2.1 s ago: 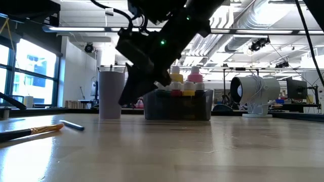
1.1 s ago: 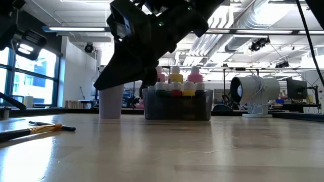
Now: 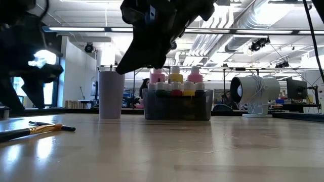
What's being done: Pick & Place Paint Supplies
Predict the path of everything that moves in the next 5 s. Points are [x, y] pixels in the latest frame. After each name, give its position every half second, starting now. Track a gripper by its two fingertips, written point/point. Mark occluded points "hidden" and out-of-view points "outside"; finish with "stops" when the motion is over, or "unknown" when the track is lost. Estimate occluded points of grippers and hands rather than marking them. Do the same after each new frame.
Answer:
thin black paintbrush: [52, 126] [52, 126] [52, 126] [57, 125] [60, 125] [60, 123] [72, 118] [78, 116] [85, 113] [92, 110] [102, 106]
robot's left gripper: [42, 108]/[21, 111] [41, 111]/[19, 111] [39, 115]/[17, 116] [38, 128]/[18, 130] [24, 130]/[23, 130] [28, 119]/[28, 119] [41, 116]/[41, 116] [48, 115]/[48, 115] [51, 114]/[51, 114] [60, 110]/[60, 110] [72, 106]/[72, 106]
robot's right gripper: [119, 71]/[119, 71] [128, 78]/[128, 78] [127, 78]/[127, 78] [127, 78]/[127, 78] [141, 88]/[141, 88] [141, 87]/[141, 87] [124, 74]/[124, 74] [130, 98]/[130, 98] [132, 89]/[132, 89] [131, 90]/[131, 91] [126, 91]/[130, 100]

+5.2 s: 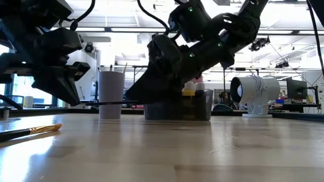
thin black paintbrush: [106, 104] [110, 96] [110, 97] [109, 98] [109, 99] [113, 91] [116, 86] hidden hidden hidden hidden
robot's left gripper: [76, 105]/[76, 105] [84, 99]/[84, 99] [83, 99]/[83, 99] [79, 101]/[79, 101] [83, 100]/[82, 101] [95, 82]/[87, 83] [93, 41]/[86, 39] outside outside outside outside
robot's right gripper: [127, 94]/[131, 101] [128, 98]/[132, 103] [129, 99]/[131, 102] [130, 100]/[130, 101] [130, 101]/[130, 101] [134, 107]/[134, 107] [152, 63]/[152, 63] outside outside outside outside

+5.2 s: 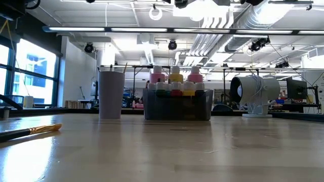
thin black paintbrush: hidden hidden [126, 3] [116, 22] [107, 37] [104, 44] [108, 68] [113, 82] [114, 88] [113, 93] [113, 93]
robot's left gripper: outside outside outside [101, 9]/[101, 9] [100, 21]/[100, 20] [99, 27]/[99, 27] [104, 51]/[104, 51] [113, 62]/[113, 61] [114, 63]/[115, 62] [115, 59]/[117, 57] [106, 31]/[106, 30]
robot's right gripper: outside outside outside [182, 32]/[182, 32] [172, 47]/[172, 47] [199, 23]/[199, 23] [206, 28]/[206, 28] [207, 30]/[206, 30] stops

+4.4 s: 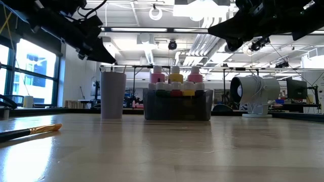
robot's left gripper: [113, 63]/[115, 62] [110, 33]/[111, 31] [94, 26]/[94, 26] [85, 26]/[85, 26] [88, 30]/[88, 30] [76, 27]/[76, 27] [68, 61]/[68, 61] [75, 87]/[75, 87] [57, 101]/[68, 98] [51, 115]/[65, 114] [49, 133]/[62, 135]
robot's right gripper: [208, 31]/[208, 31] [208, 30]/[208, 30] [210, 27]/[209, 27] [209, 27]/[209, 27] [209, 23]/[209, 23] [208, 28]/[208, 28] [210, 27]/[210, 27] [210, 26]/[210, 26] [210, 28]/[210, 28] stops

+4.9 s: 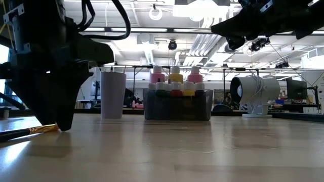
black paintbrush with gold ferrule: [23, 133] [22, 133] [16, 131] [21, 110] [27, 59] [42, 50] [74, 46] [73, 48] [107, 53] [119, 30] [113, 32]
robot's left gripper: [50, 131]/[64, 132] [51, 134]/[59, 135] [55, 135]/[56, 135] [66, 109]/[66, 109] [75, 49]/[75, 49] [83, 28]/[83, 28] [87, 11]/[87, 11] [93, 17]/[93, 17] [136, 20]/[136, 20] [135, 6]/[135, 6] [119, 2]/[119, 2]
robot's right gripper: [211, 29]/[211, 29] [211, 29]/[211, 29] [211, 29]/[211, 29] [211, 29]/[211, 29] [212, 30]/[212, 30] [213, 29]/[213, 29] [213, 29]/[212, 29] [211, 23]/[211, 23] [211, 22]/[211, 22] [215, 33]/[214, 33] [215, 35]/[215, 35]

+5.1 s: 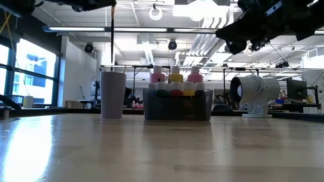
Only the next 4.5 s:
black paintbrush with gold ferrule: [112, 33] [114, 47] [114, 67] [114, 81] [114, 87] stops
robot's left gripper: [117, 1]/[117, 1] [117, 17]/[117, 17] [122, 39]/[122, 39] [125, 56]/[125, 56] [124, 56]/[127, 56] [133, 20]/[139, 19] outside outside outside outside

